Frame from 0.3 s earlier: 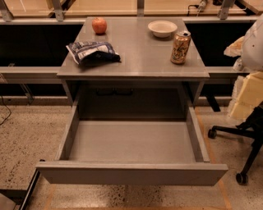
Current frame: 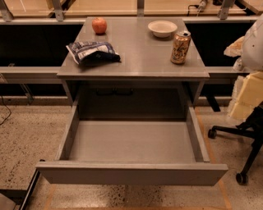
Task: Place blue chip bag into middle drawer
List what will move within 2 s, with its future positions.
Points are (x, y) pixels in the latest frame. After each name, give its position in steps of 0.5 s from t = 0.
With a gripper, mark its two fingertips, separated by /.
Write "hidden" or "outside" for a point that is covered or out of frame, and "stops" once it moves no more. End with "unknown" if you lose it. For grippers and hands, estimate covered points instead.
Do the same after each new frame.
robot gripper: (234, 122)/(229, 116) (205, 107)/(202, 100) (183, 98)/(181, 90) (165, 90)/(163, 83) (146, 82)/(145, 76)

